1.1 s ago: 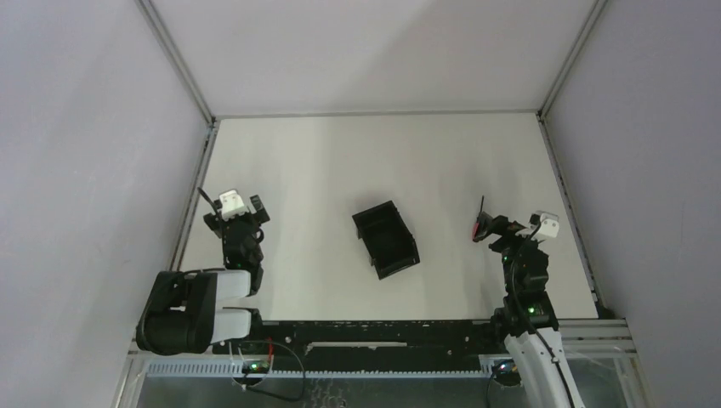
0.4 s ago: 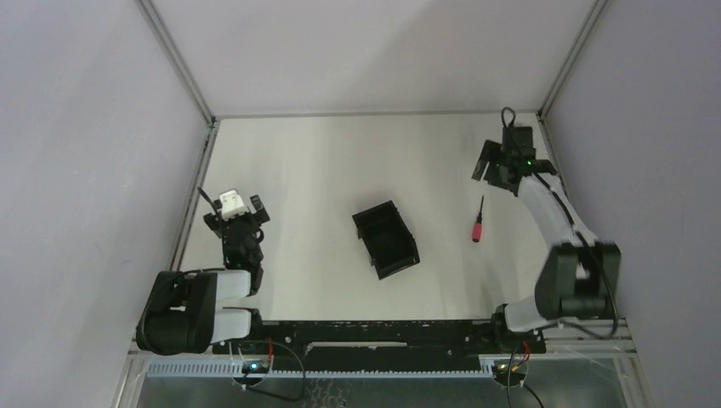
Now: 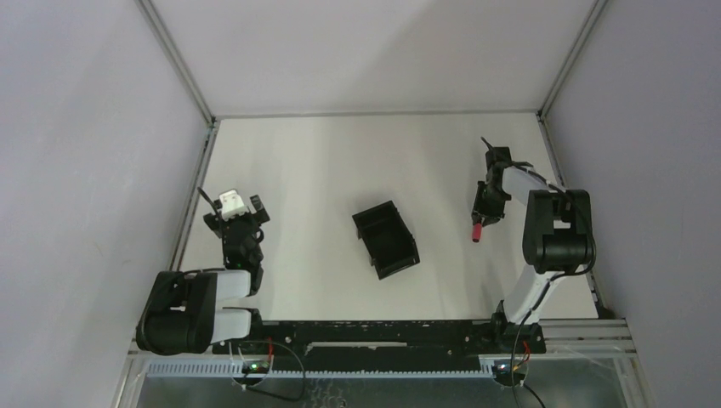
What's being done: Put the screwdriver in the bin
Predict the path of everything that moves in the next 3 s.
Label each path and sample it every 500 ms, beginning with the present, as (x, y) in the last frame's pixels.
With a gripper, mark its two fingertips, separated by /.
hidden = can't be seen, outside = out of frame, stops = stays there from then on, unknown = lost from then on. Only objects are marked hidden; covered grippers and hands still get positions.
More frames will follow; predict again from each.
red-handled screwdriver: (479, 220) (466, 214) (413, 227) (391, 243) stops
right gripper: (474, 222)/(482, 224) (462, 216)/(470, 216) (413, 231)/(419, 228) (392, 246)/(400, 242) (391, 235)/(407, 230) (436, 213)/(455, 213) (471, 228)/(488, 236)

